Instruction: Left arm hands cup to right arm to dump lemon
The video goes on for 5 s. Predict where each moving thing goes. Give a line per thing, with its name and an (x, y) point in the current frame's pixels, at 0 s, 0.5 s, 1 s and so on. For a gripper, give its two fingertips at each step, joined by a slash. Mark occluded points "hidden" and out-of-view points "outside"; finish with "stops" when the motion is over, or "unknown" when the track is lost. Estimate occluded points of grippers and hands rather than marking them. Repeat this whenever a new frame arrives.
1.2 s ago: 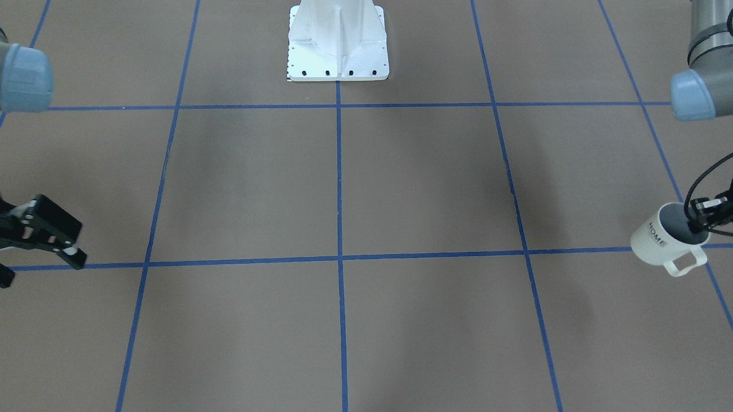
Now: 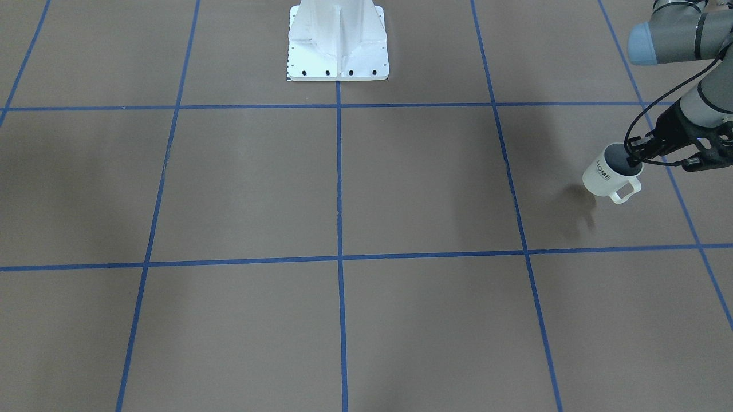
white mug: (613, 173) (607, 172) (602, 171) stops
robot's left gripper: (627, 162)/(626, 162) (621, 160)/(611, 161) (652, 158)/(615, 162) (718, 176)/(670, 177) outside outside outside outside stops

